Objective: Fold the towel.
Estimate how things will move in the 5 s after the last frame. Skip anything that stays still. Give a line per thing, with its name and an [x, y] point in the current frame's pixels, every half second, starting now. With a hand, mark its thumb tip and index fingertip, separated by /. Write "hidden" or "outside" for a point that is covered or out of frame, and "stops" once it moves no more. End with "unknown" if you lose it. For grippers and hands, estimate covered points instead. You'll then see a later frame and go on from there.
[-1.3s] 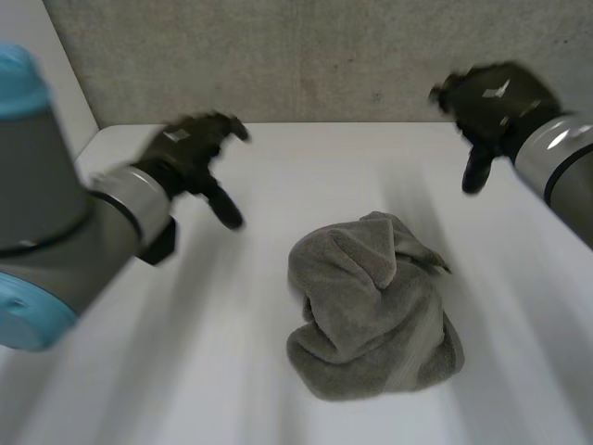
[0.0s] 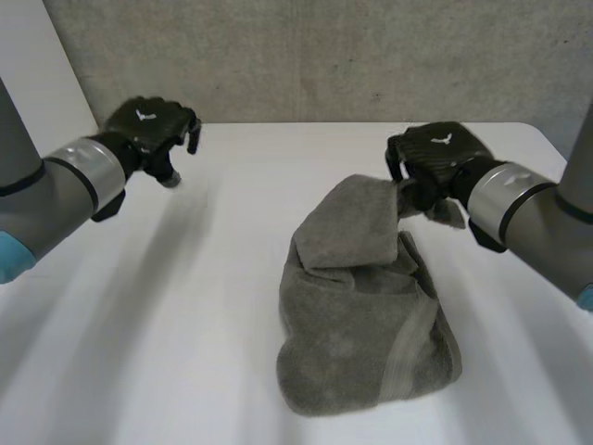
gray towel: [362, 302] [364, 315] [360, 310] [302, 280] [264, 295] [264, 295] [244, 280] [224, 265] [221, 263] [221, 264] [226, 265]
left black-gloved robot hand: [173, 182]/[192, 150] [294, 349]/[356, 295] [316, 375]/[361, 337] [204, 280]/[233, 261] [166, 277]/[200, 236] [204, 394]/[248, 325] [155, 318]/[184, 272] [105, 242]/[120, 218] [135, 274]/[155, 223] [197, 314]/[217, 241] [213, 289]/[215, 224]
right black-gloved robot hand: [414, 203]/[398, 181] [418, 219]/[402, 186] [418, 227]/[401, 191] [410, 236]/[392, 198] [370, 281]/[341, 245] [334, 281]/[316, 257] [342, 276]/[323, 245] [351, 271]/[329, 234] [327, 274]/[304, 236] [315, 282]/[292, 241] [323, 290]/[299, 243]

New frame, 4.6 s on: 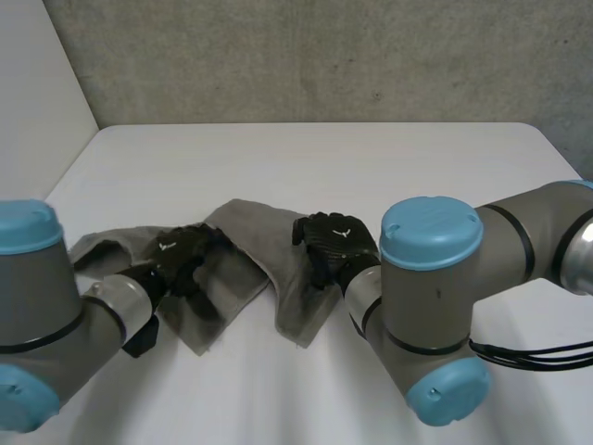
left black-gloved robot hand: [213, 316]/[230, 245] [213, 283]/[211, 219] [207, 326]/[214, 262] [203, 329]/[213, 279] [193, 324]/[205, 296] [180, 314]/[193, 287] [173, 308]/[187, 282] stops
right black-gloved robot hand: [319, 284]/[296, 242] [324, 292]/[299, 244] [303, 329]/[280, 280] [306, 333]/[282, 286] [307, 337]/[282, 292] [303, 342]/[280, 302] [299, 344]/[280, 309] [301, 336]/[281, 300] stops

